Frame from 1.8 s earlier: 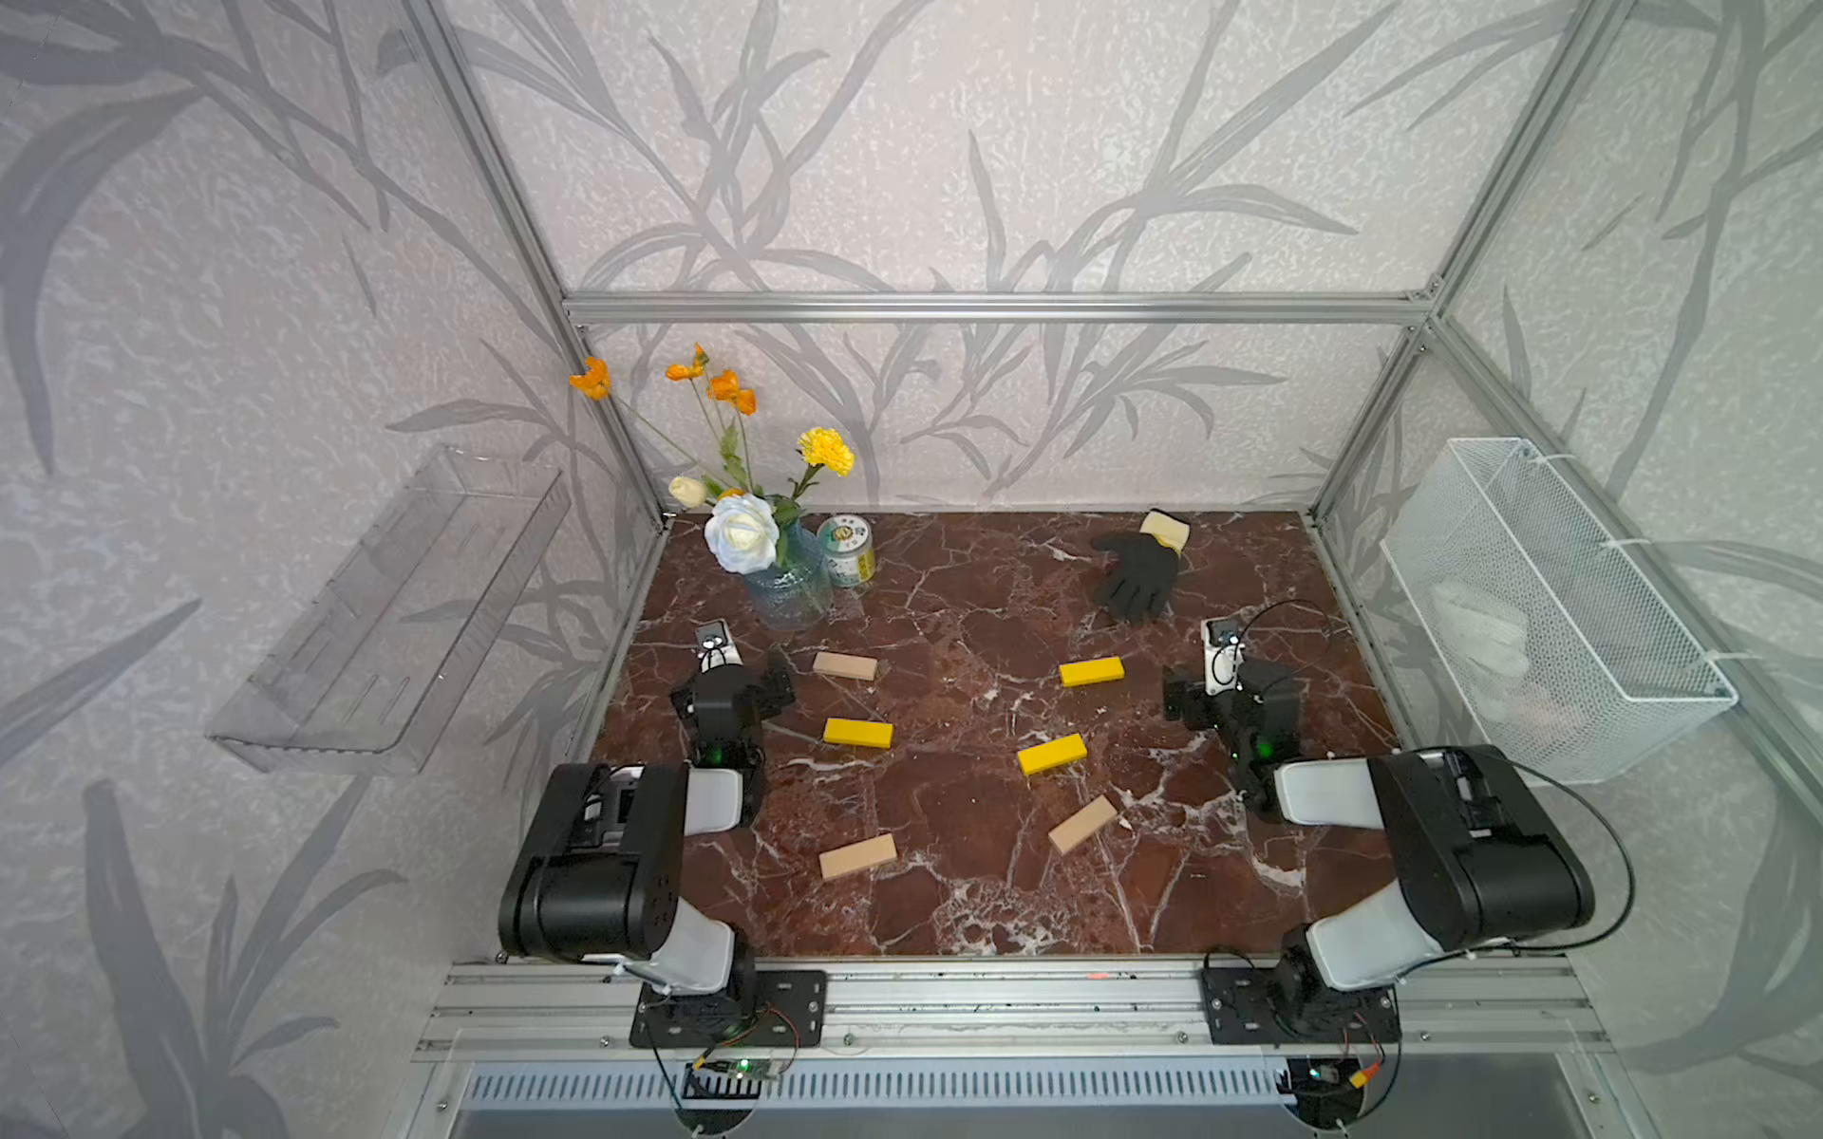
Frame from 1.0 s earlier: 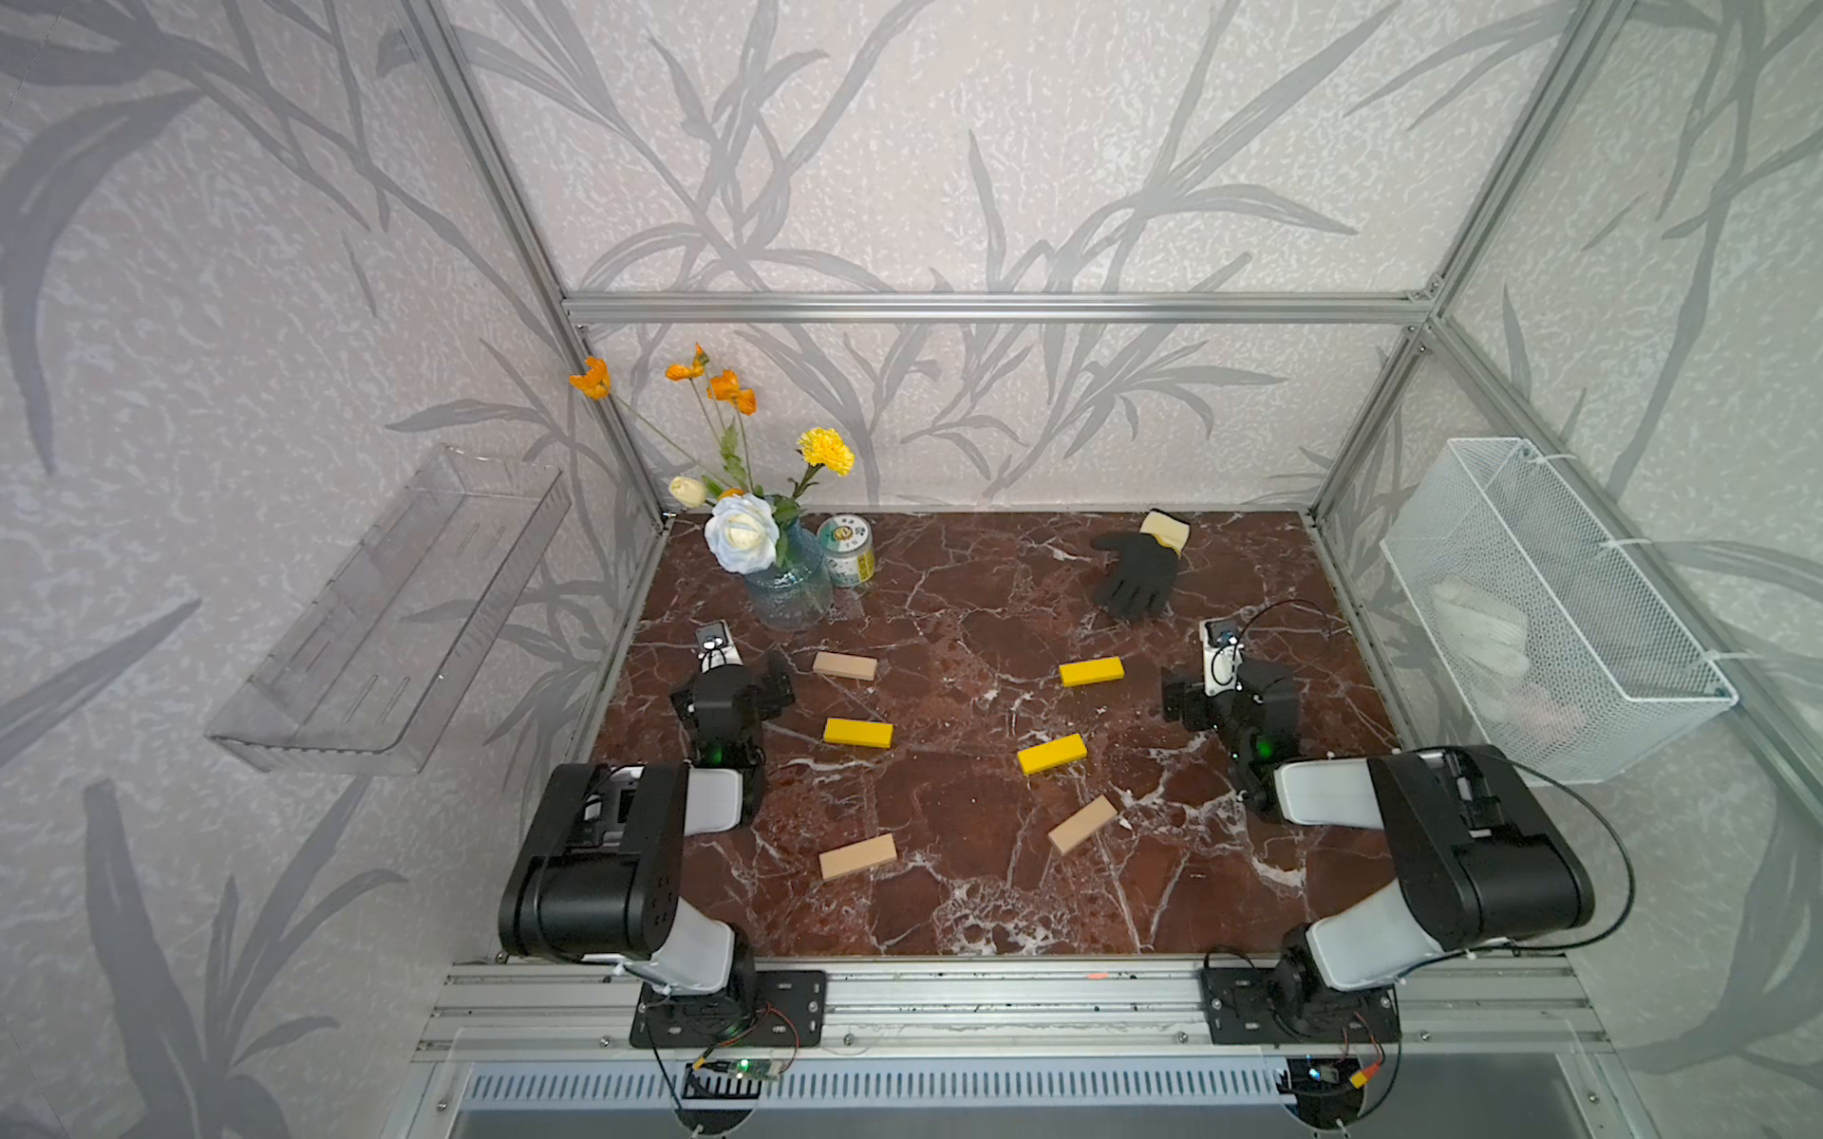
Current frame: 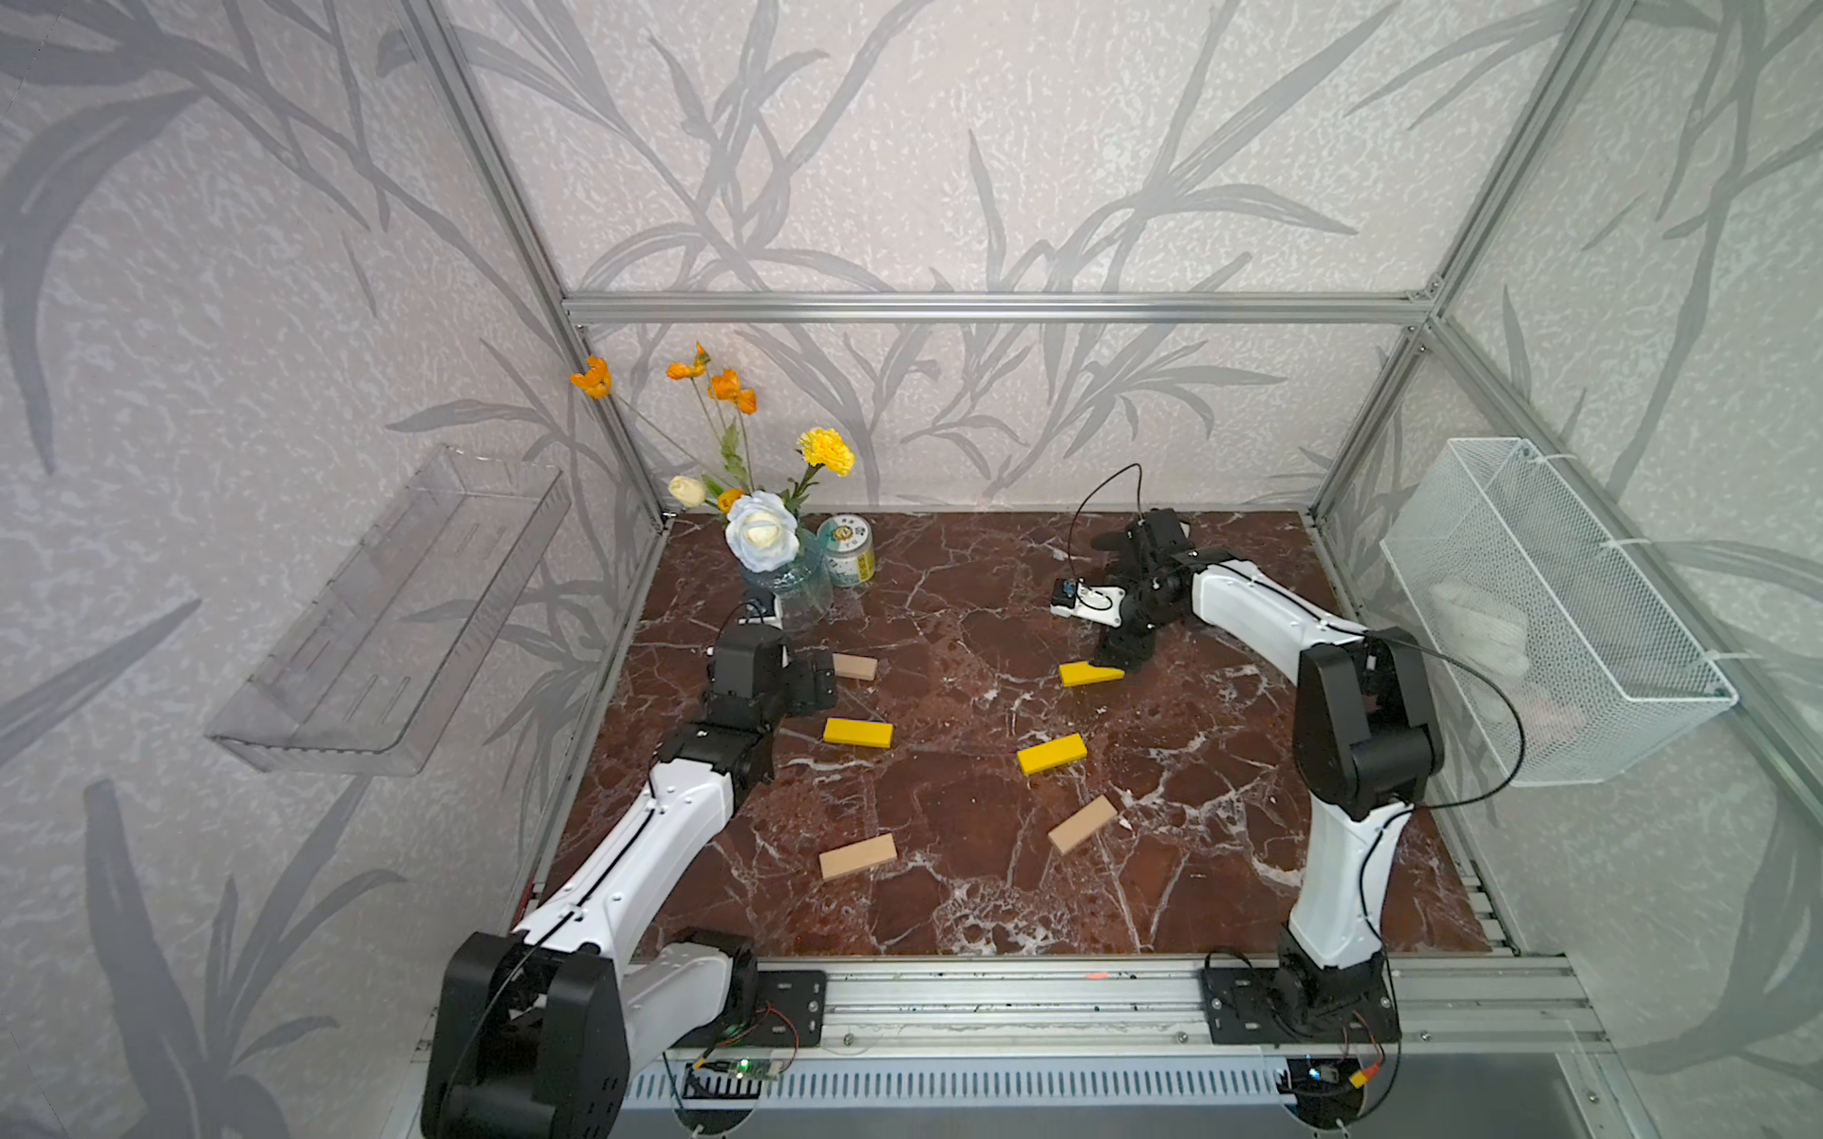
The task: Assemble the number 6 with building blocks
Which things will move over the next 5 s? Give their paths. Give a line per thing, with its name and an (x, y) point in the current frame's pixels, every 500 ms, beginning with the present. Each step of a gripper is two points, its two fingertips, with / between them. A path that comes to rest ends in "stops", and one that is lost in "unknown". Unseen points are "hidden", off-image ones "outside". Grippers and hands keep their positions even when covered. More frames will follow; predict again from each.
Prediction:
yellow block: (1091, 672) (1091, 672) (1062, 674) (1012, 673) (988, 672) stops
robot's left gripper: (751, 665)/(824, 658) (746, 676)/(819, 668) (743, 681)/(817, 673) (743, 693)/(816, 685) (738, 701)/(812, 693) (738, 711)/(812, 702) (768, 691)/(840, 677) (839, 657)/(861, 613) (849, 686)/(858, 647) (853, 686)/(860, 662) (857, 702)/(871, 692)
robot's right gripper: (1092, 664)/(1099, 614) (1096, 695)/(1095, 654) (1075, 683)/(1074, 667) (993, 677)/(991, 660) (987, 681)/(986, 665) (985, 701)/(987, 648) (999, 557)/(1047, 500) (1032, 588)/(1079, 554) (1058, 588)/(1106, 554) (1074, 581)/(1123, 549) (1088, 594)/(1137, 561)

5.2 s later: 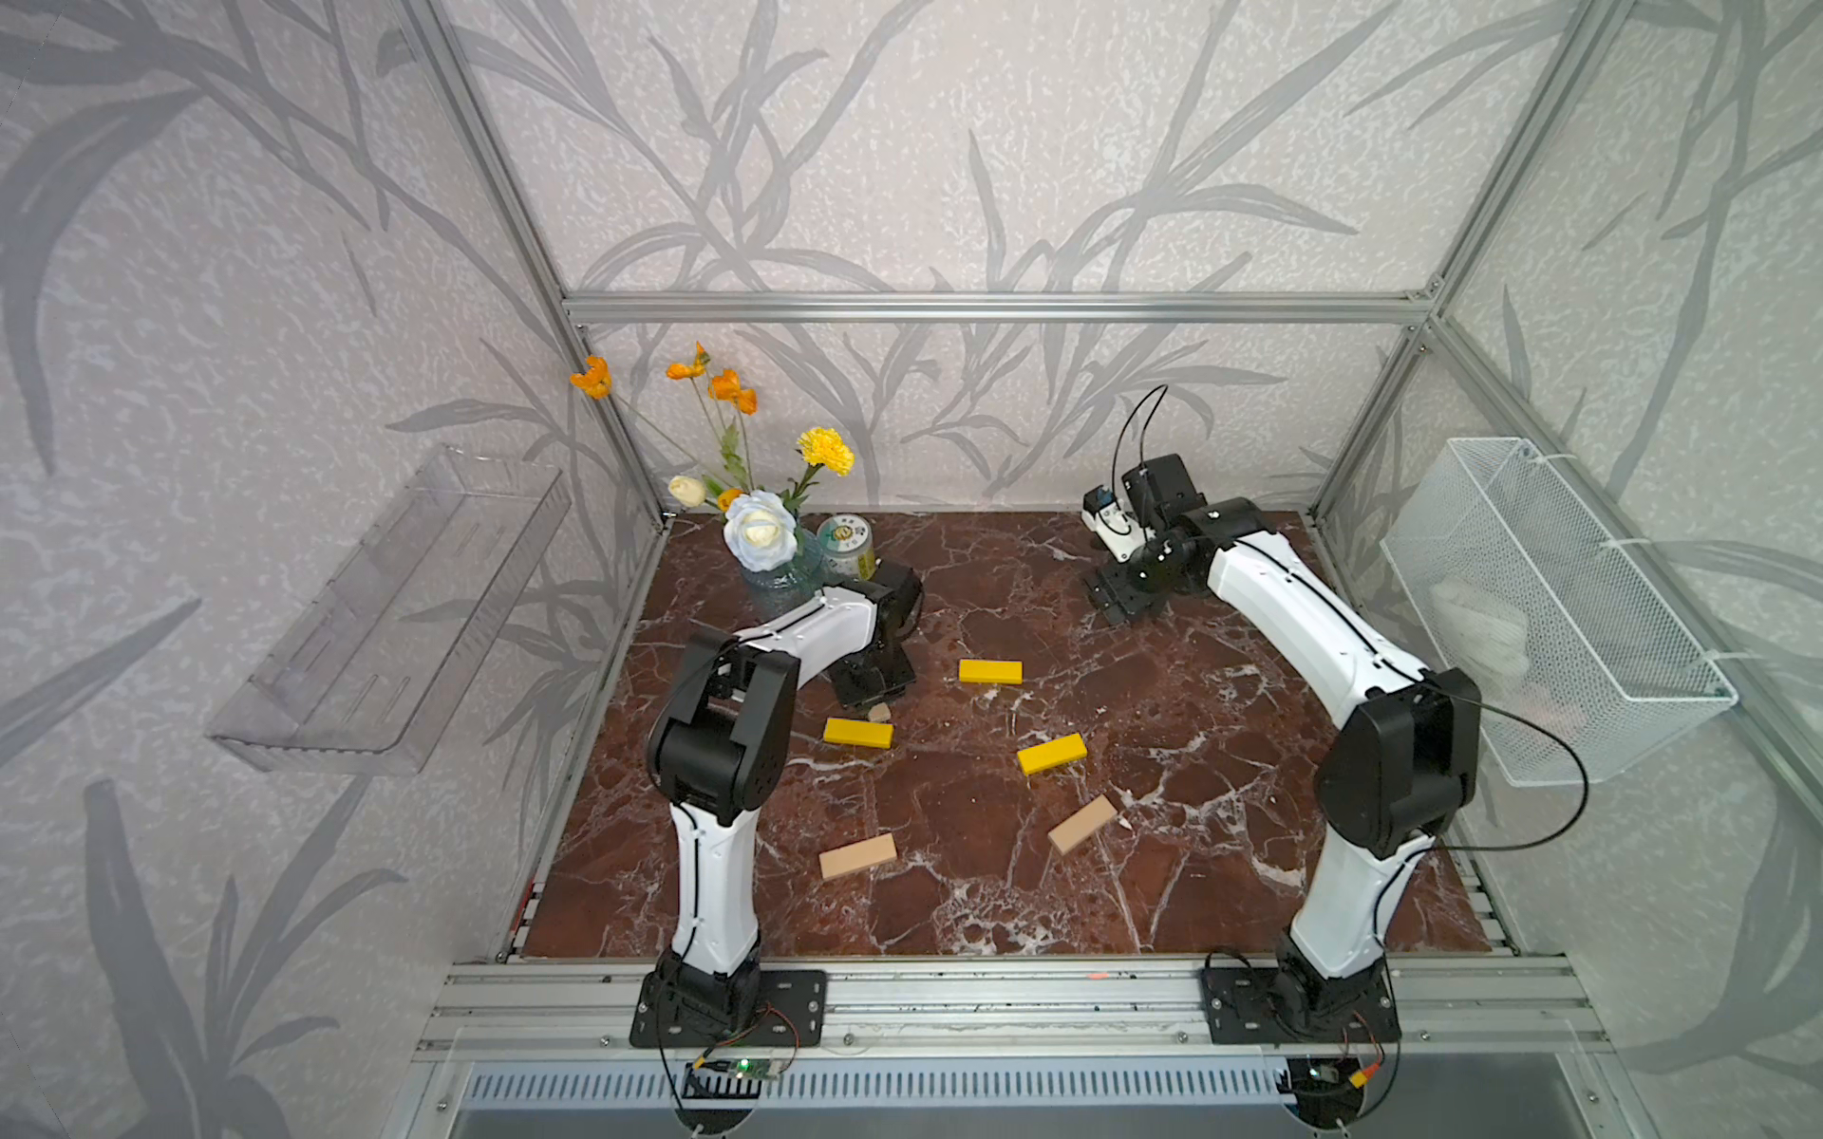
plain wooden block: (872, 692) (909, 695) (931, 689) (939, 690) stops
robot's left gripper: (866, 708)/(882, 702) (902, 706)/(920, 703) (928, 701)/(945, 700) (939, 698)/(956, 697) (943, 702)/(960, 701) (947, 705)/(965, 705) (929, 705)/(974, 704) (921, 626)/(973, 617) (853, 689)/(903, 674) (822, 708)/(871, 687) (809, 711)/(857, 687)
robot's right gripper: (1094, 602)/(1145, 570) (1116, 603)/(1171, 570) (1135, 607)/(1192, 573) (1143, 605)/(1202, 572) (1147, 605)/(1206, 573) (1149, 607)/(1210, 575) (1149, 618)/(1213, 584) (1103, 708)/(1130, 646) (1081, 769)/(1074, 709) (1050, 762)/(1040, 715) (1060, 764)/(1051, 729)

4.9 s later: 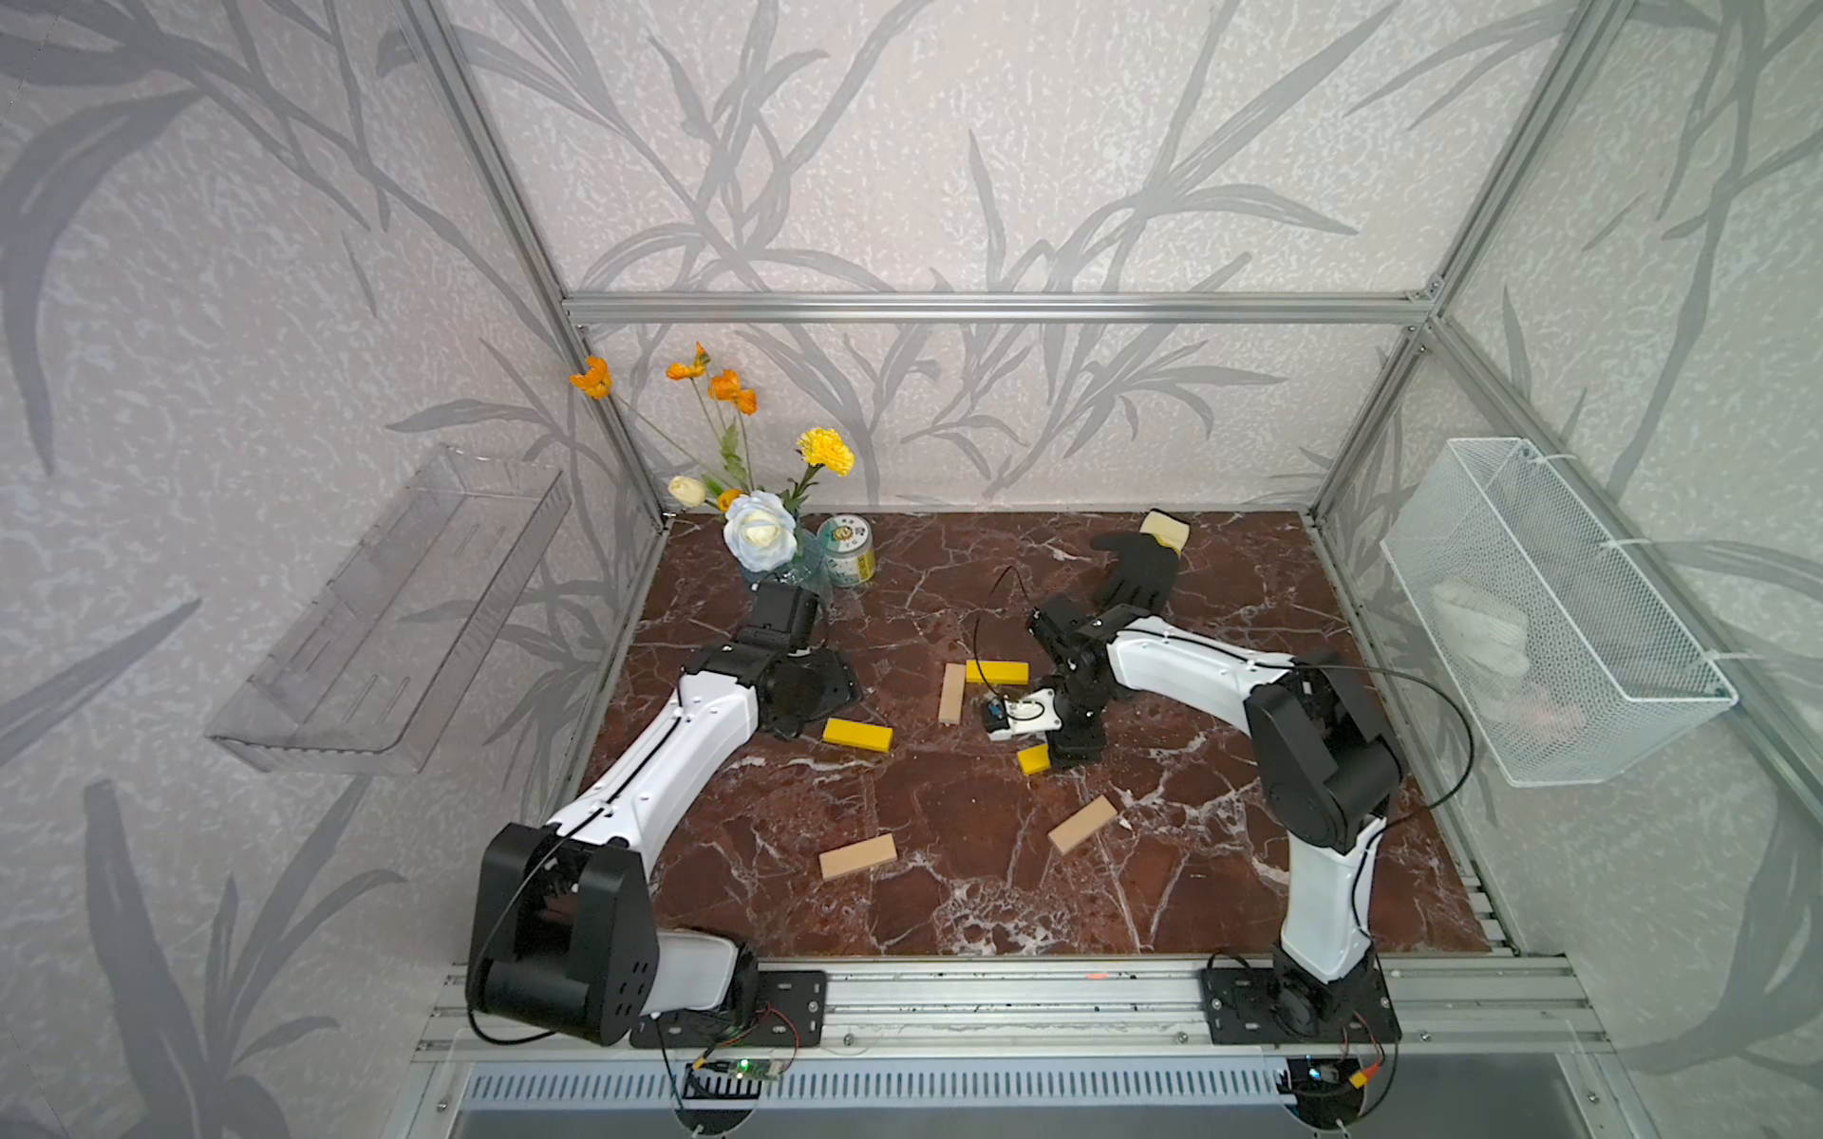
yellow block: (1051, 755) (1037, 737) (1017, 730) (1005, 729) stops
robot's right gripper: (1057, 770)/(1046, 726) (1061, 752)/(1058, 742) (1024, 737)/(1022, 718) (1014, 746)/(1014, 729) (1009, 738)/(1009, 720) (1009, 738)/(1009, 720) (1005, 735)/(1005, 717) (1003, 736)/(1003, 718) (1002, 738)/(1002, 720) (1003, 751)/(1006, 701) (1038, 726)/(1044, 654)

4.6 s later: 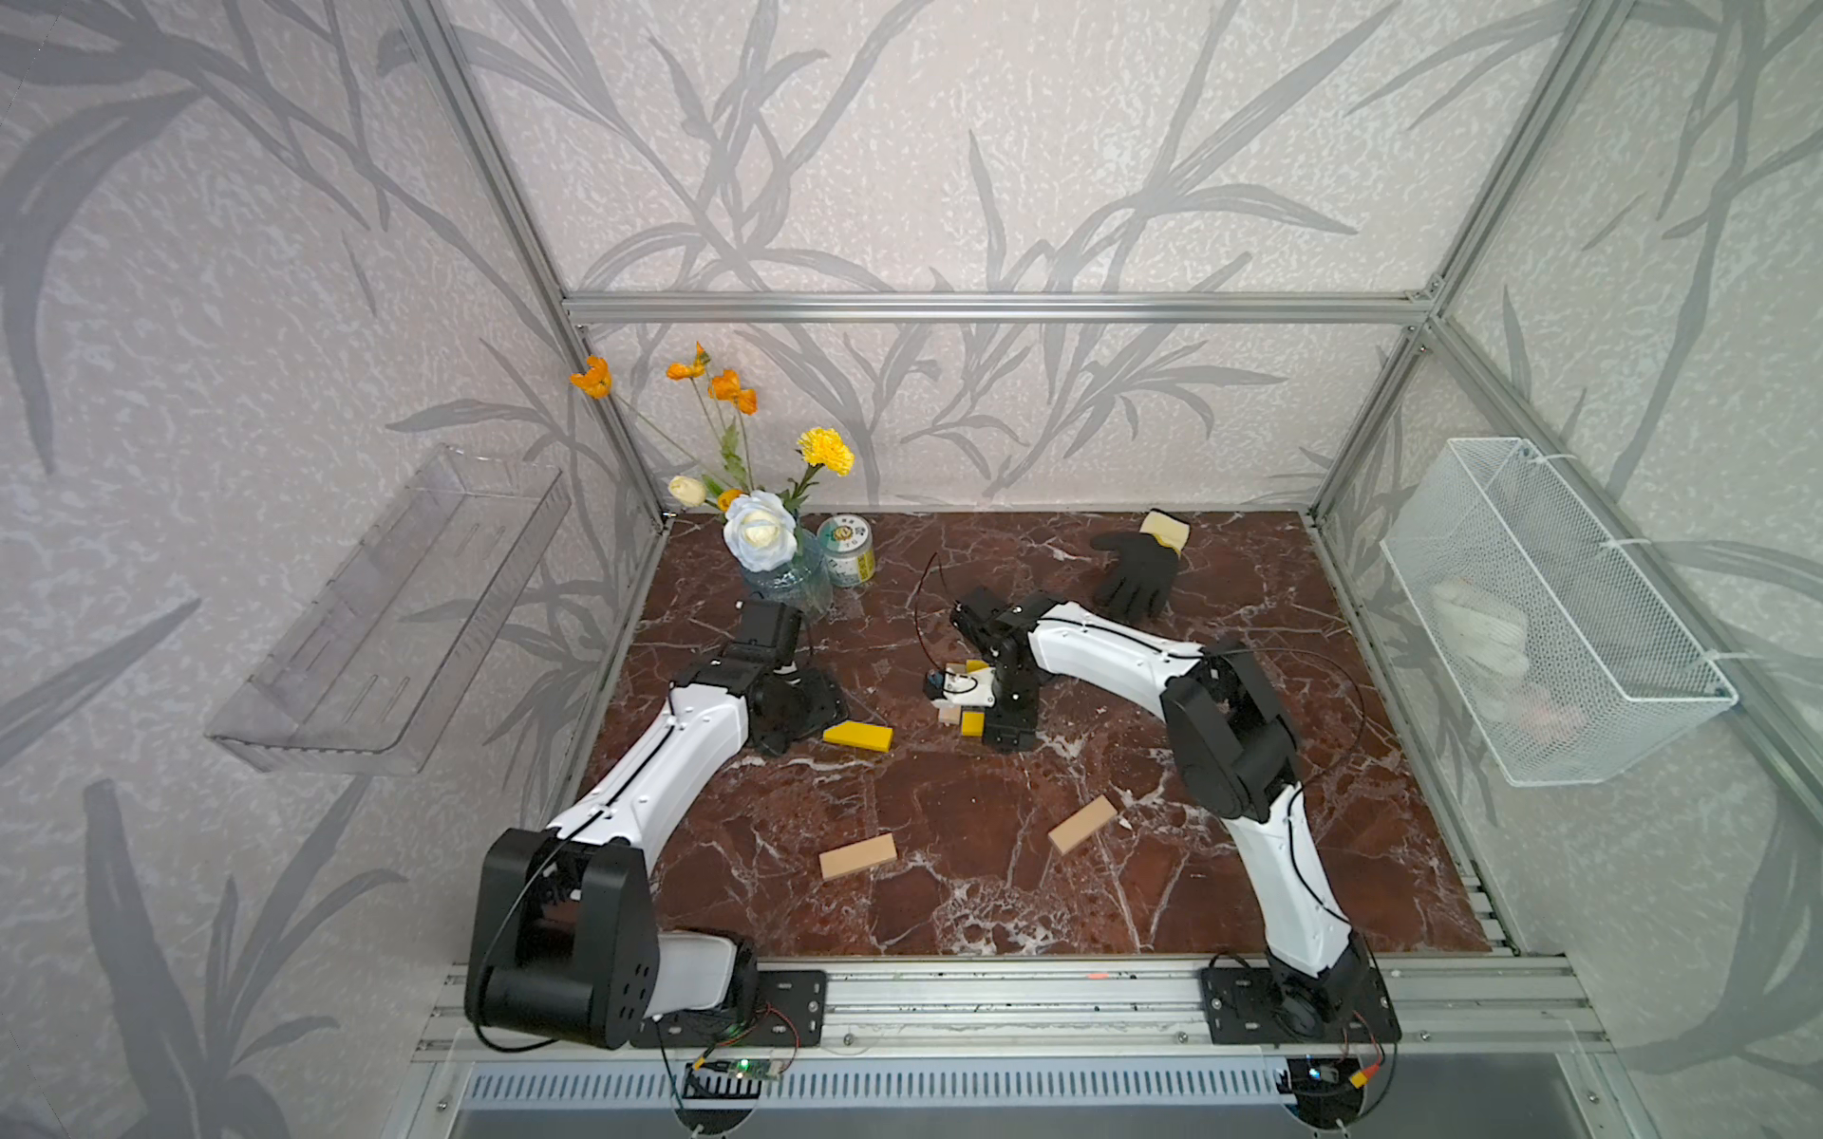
plain wooden block: (1082, 826) (1082, 826) (1082, 826) (1082, 826) (1062, 794) hidden (1043, 777) (1031, 774) stops
robot's right gripper: (1003, 752)/(1006, 698) (1063, 741)/(1066, 667) (1092, 828)/(1078, 758) (1095, 841)/(1083, 796) (1078, 810)/(1078, 789) (1057, 772)/(1075, 761) (1040, 789)/(1062, 789) (1014, 785)/(1035, 786) stops

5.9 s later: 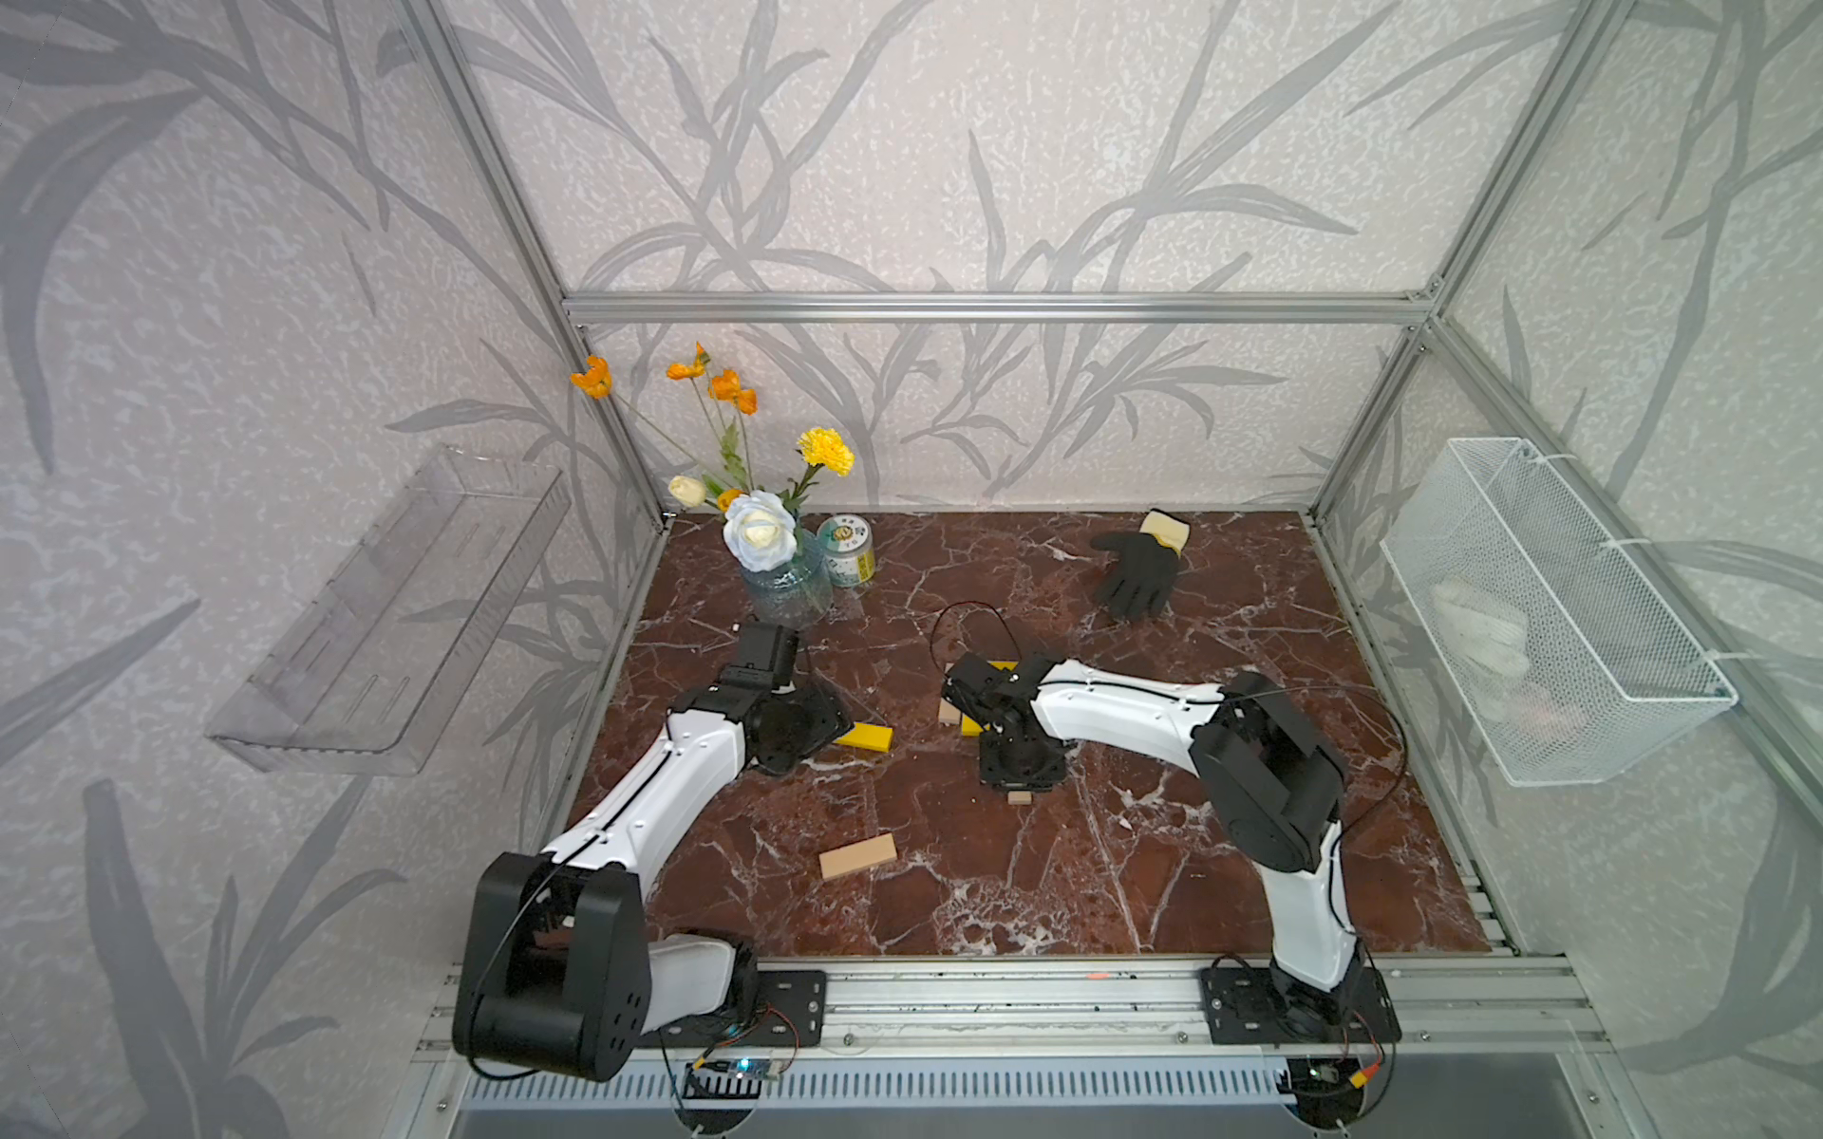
robot's right gripper: (1008, 786)/(1029, 786) (1006, 783)/(1026, 783) (1006, 782)/(1026, 782) (979, 785)/(1047, 785) (998, 693)/(1009, 691) (978, 756)/(980, 756) (973, 761)/(974, 760) (969, 755)/(970, 755) stops

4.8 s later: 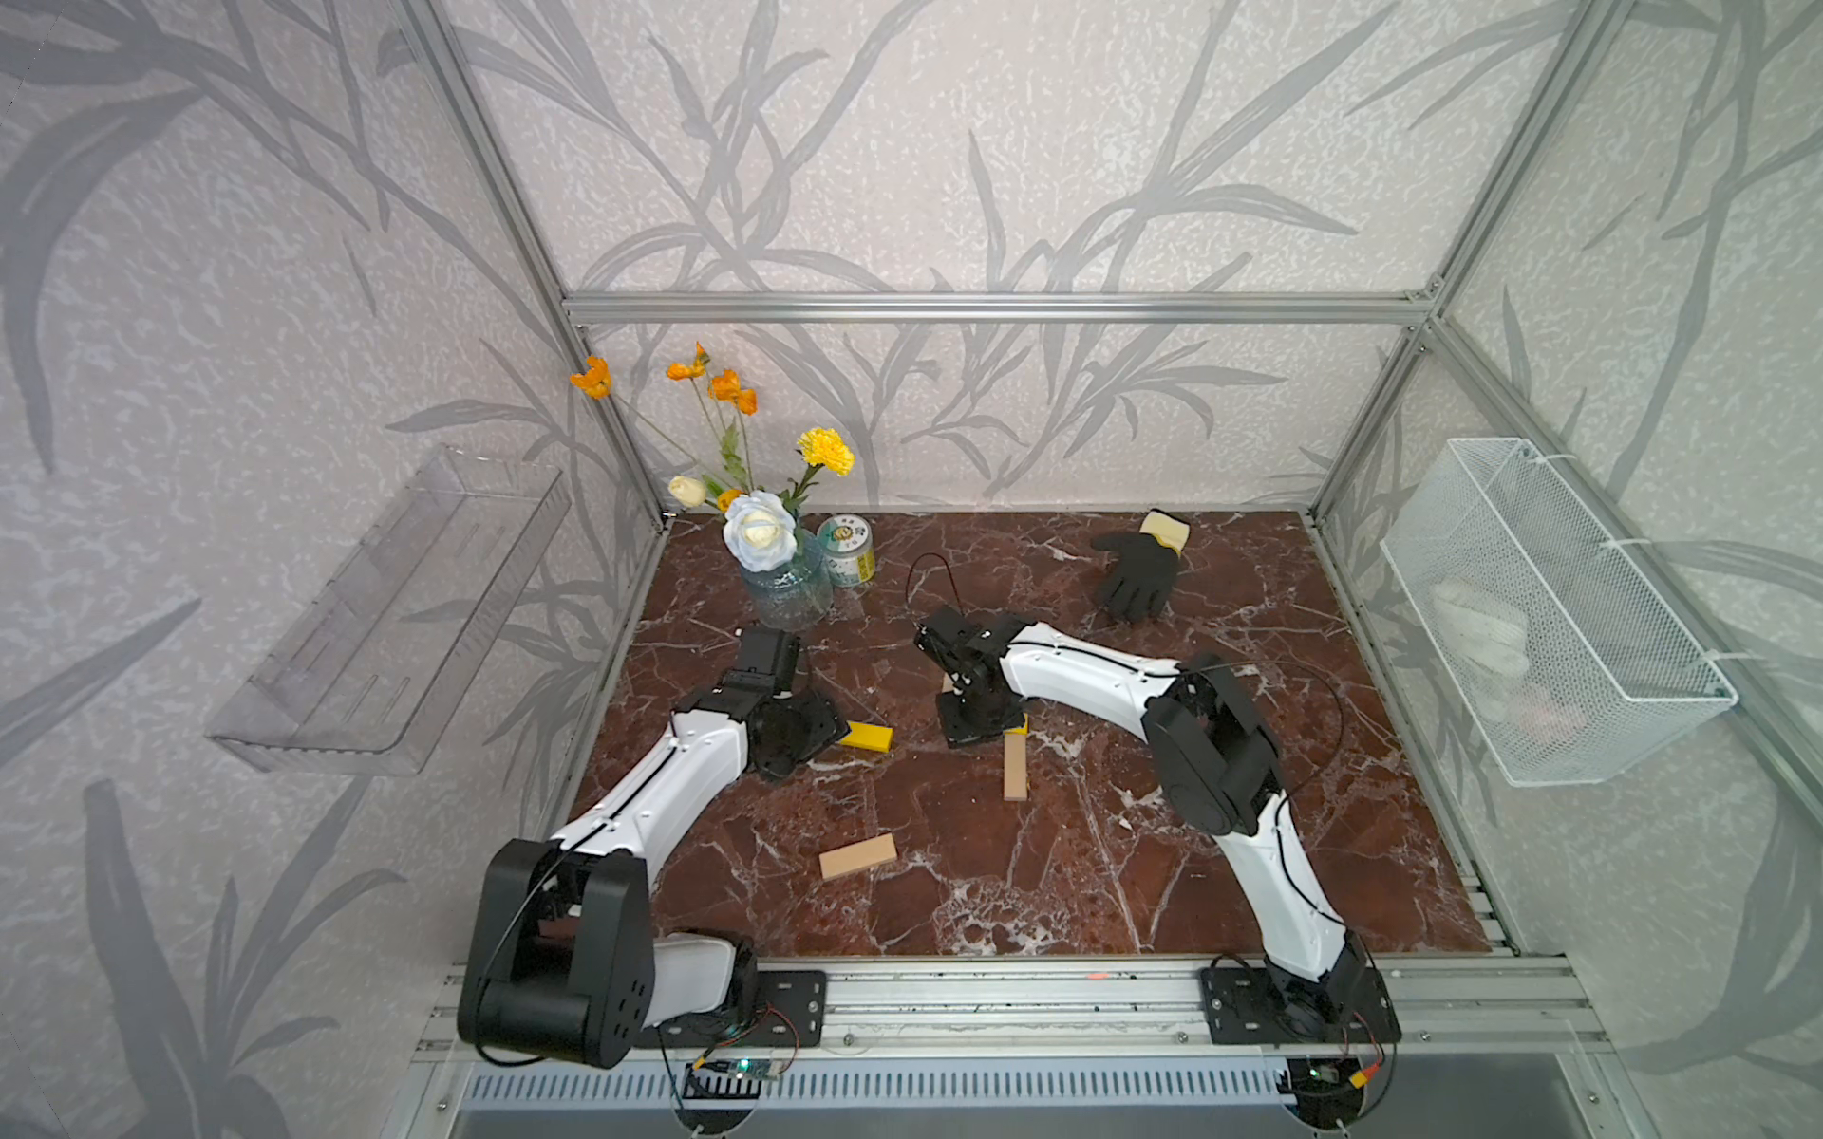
yellow block: (857, 732) (857, 732) (857, 732) (861, 730) (871, 733) (885, 750) (912, 767) (935, 768) stops
robot's left gripper: (800, 757)/(842, 726) (799, 761)/(841, 729) (829, 754)/(860, 711) (866, 751)/(889, 710) (878, 742)/(890, 730) (875, 764)/(893, 760) (910, 782)/(928, 782) (931, 782)/(949, 783) stops
robot's right gripper: (970, 738)/(972, 738) (933, 749)/(977, 736) (957, 660)/(1019, 631) (1019, 630)/(1082, 609) (1040, 622)/(1101, 606) (1070, 618)/(1132, 605) (1079, 630)/(1141, 617) (1087, 629)/(1150, 616) stops

